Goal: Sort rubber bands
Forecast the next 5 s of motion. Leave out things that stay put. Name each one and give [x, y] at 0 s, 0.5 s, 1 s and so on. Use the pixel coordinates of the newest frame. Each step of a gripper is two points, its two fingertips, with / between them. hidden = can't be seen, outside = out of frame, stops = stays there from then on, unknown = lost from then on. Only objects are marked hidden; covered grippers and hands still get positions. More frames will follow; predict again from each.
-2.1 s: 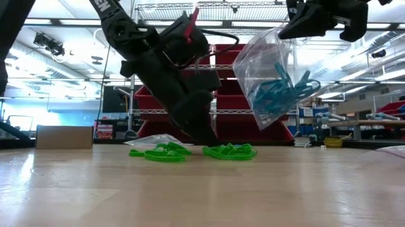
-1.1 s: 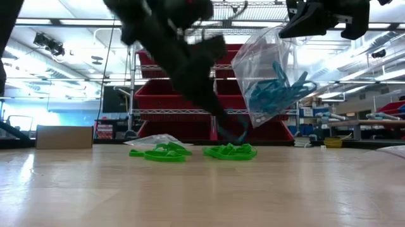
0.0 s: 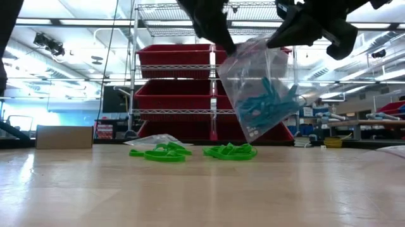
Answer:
clear zip bag with blue rubber bands: [261, 88] [262, 89] [263, 89] [256, 78] [253, 72] [251, 66] [250, 58] [256, 22] [255, 7] [250, 3] [252, 4]
blue rubber band: [246, 62] [252, 81] [259, 100] [251, 92] [248, 86] [246, 80] [243, 73] [246, 35] [244, 19] [238, 16] [239, 17]
robot's left gripper: [234, 51]/[234, 51] [236, 60]/[236, 60] [232, 60]/[236, 59] [179, 42]/[181, 43] [164, 41]/[161, 43] [166, 42]/[160, 44] [174, 19]/[173, 20] [184, 12]/outside [196, 11]/outside [210, 2]/outside outside
robot's right gripper: [267, 45]/[267, 45] [266, 44]/[266, 44] [265, 42]/[265, 42] [259, 31]/[259, 31] [255, 30]/[255, 30] [254, 30]/[254, 30] [256, 19]/[256, 19] outside outside outside outside

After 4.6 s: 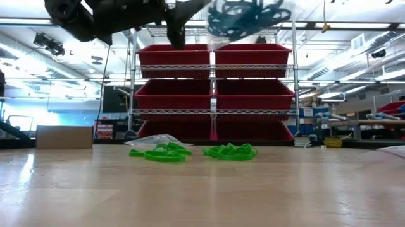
clear zip bag with blue rubber bands: [249, 3] [252, 4] [255, 6] [256, 6] [254, 5] [254, 6] [254, 6] [255, 7] [255, 8] [247, 22] [240, 40]
blue rubber band: [237, 16] [240, 18] [243, 20] [244, 19] [243, 17] [242, 18] [243, 18] [244, 19] [243, 22] [236, 37] [229, 56]
robot's left gripper: outside outside outside outside outside outside outside outside outside outside [220, 16]/[220, 16]
robot's right gripper: outside outside outside outside outside outside outside outside outside [269, 5]/[267, 4] [283, 18]/[283, 18]

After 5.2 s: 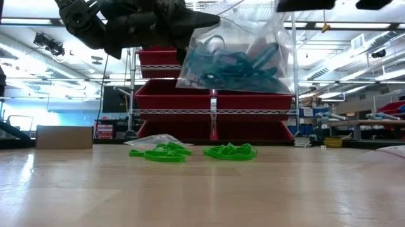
clear zip bag with blue rubber bands: [239, 45] [237, 59] [235, 73] [234, 78] [243, 81] [249, 71] [238, 83] [236, 77] [234, 78] [240, 74] [241, 73]
blue rubber band: [227, 63] [222, 75] [217, 86] [215, 92] [225, 98] [231, 90] [219, 98] [220, 92] [219, 92] [222, 92] [223, 92]
robot's left gripper: [219, 19]/[219, 19] [215, 29]/[215, 28] [214, 30]/[214, 30] [214, 30]/[214, 30] [219, 37]/[219, 37] [232, 35]/[232, 35] [225, 44]/[225, 44] [230, 36]/[230, 36] [230, 32]/[230, 32] stops
robot's right gripper: [278, 9]/[278, 9] [279, 23]/[279, 23] [293, 32]/[293, 32] [291, 46]/[278, 49] [258, 12]/[243, 20] [232, 12]/[223, 21] [234, 10]/[227, 20] [237, 31]/[231, 37] [235, 36]/[231, 39] [236, 33]/[232, 36] [238, 34]/[238, 34]

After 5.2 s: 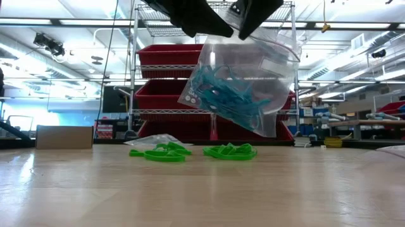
clear zip bag with blue rubber bands: [241, 73] [234, 67] [227, 61] [219, 55] [211, 49] [206, 53] [206, 56] [208, 52] [209, 49] [208, 53] [206, 55]
blue rubber band: [223, 92] [213, 83] [205, 77] [196, 71] [188, 65] [185, 68] [182, 71] [186, 68] [189, 65] [186, 69] [183, 72]
robot's left gripper: [231, 31]/[231, 31] [229, 21]/[229, 21] outside outside [213, 5]/[213, 5] outside [209, 10]/[209, 10] [210, 8]/[210, 8] [212, 4]/[212, 4] [208, 9]/[208, 9] [208, 6]/[208, 6]
robot's right gripper: [244, 38]/[243, 38] [258, 44]/[258, 44] [282, 52]/[282, 52] [293, 56]/[293, 56] [272, 13]/[264, 21] [248, 12]/[239, 21] [241, 20]/[234, 26] [229, 4]/[222, 14] [236, 37]/[229, 43] [237, 37]/[233, 41] [236, 36]/[236, 36]

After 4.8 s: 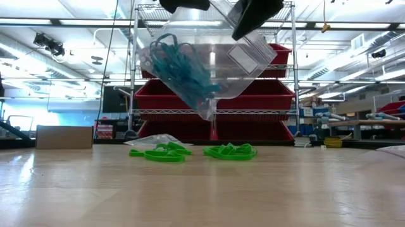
clear zip bag with blue rubber bands: [206, 55] [206, 55] [251, 90] [274, 90] [347, 57] hidden hidden [392, 108] [386, 126] [386, 147] [386, 151]
blue rubber band: [183, 71] [183, 72] [250, 109] [271, 110] [345, 76] hidden hidden hidden hidden hidden hidden
robot's left gripper: [208, 6]/[208, 6] [208, 6]/[208, 6] [206, 16]/[203, 7] [189, 49]/[187, 40] [188, 58]/[187, 42] [192, 91]/[194, 78] [219, 100]/[224, 88] [222, 92]/[227, 80] [205, 83]/[211, 76] [162, 50]/[167, 49] [151, 94]/[154, 99]
robot's right gripper: [237, 36]/[235, 37] [238, 38]/[238, 38] [248, 54]/[248, 54] [277, 58]/[277, 58] outside outside outside outside outside [328, 52]/[318, 56] [262, 55]/[260, 60]

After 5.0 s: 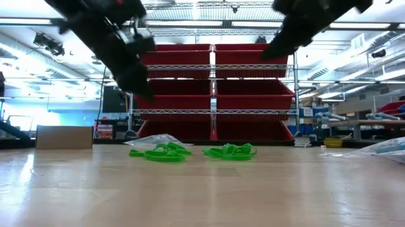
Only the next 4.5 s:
empty clear zip bag: [158, 141] [158, 141] [158, 141] [161, 140] [180, 124] [196, 106] [203, 94] [208, 86] [206, 86] [204, 86]
robot's left gripper: [151, 94]/[154, 99] [156, 126]/[161, 129] [156, 146]/[162, 150] [158, 149]/[159, 150] [178, 120]/[178, 120] [185, 79]/[185, 79] [186, 67]/[186, 67] [191, 47]/[191, 47] [186, 49]/[186, 49] [188, 45]/[188, 45]
robot's right gripper: [262, 55]/[260, 60] [238, 82]/[236, 86] [233, 77]/[230, 81] [229, 65]/[226, 72] [225, 67]/[225, 72] [218, 36]/[215, 35] [218, 26]/[214, 26] [208, 43]/[200, 44] [205, 39]/[198, 39] [207, 44]/[200, 44]

